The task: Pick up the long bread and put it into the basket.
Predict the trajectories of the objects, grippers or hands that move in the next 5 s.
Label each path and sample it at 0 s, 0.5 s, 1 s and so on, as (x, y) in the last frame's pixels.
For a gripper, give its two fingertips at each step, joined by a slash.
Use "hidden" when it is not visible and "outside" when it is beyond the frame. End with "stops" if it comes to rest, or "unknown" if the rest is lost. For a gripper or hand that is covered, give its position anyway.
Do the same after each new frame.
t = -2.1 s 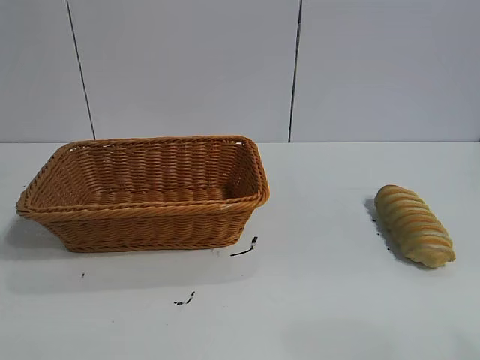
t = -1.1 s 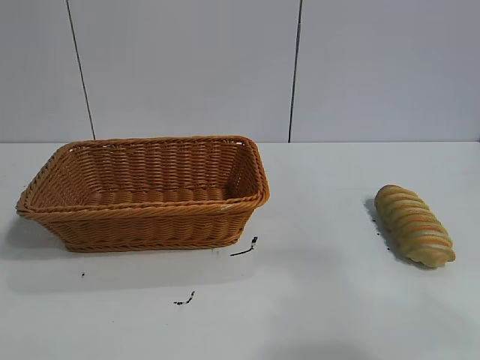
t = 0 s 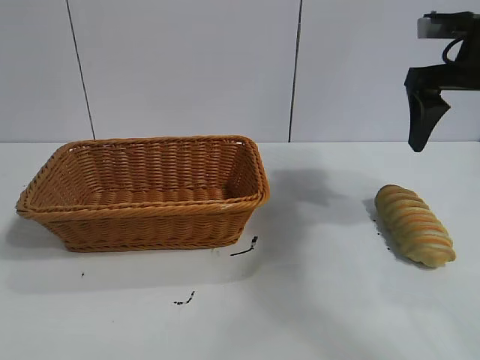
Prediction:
long ridged bread: (414, 226) (414, 226) (414, 226) (414, 226) (414, 226) (420, 221) (433, 130) (352, 115) (271, 99) (191, 91) (156, 124)
black robot gripper: (417, 151)/(478, 152) (404, 175)/(469, 176) (390, 198)/(458, 200) (377, 222)/(447, 224) (377, 234)/(446, 235) (405, 225)/(438, 215) (419, 135)/(451, 124) (340, 122)/(369, 109) (261, 108)/(286, 94) (187, 105)/(204, 90) (159, 140)/(170, 127)

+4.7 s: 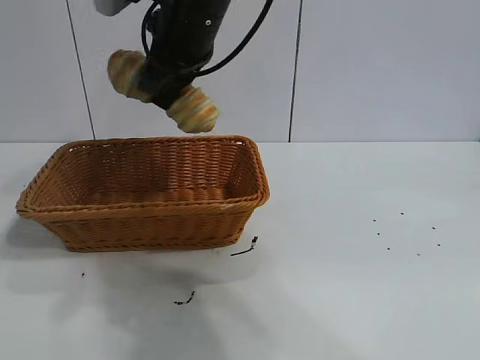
long ridged bread: (163, 91) (152, 142) (144, 173) (138, 198) (133, 213) stops
black robot gripper: (162, 108)/(174, 94) (157, 158)/(167, 146) (146, 156)/(161, 140) (133, 140)/(155, 120) (114, 87)/(175, 66) (206, 74)/(268, 70) (340, 70)/(401, 73) (384, 59)/(436, 61) (427, 48)/(472, 50) outside outside

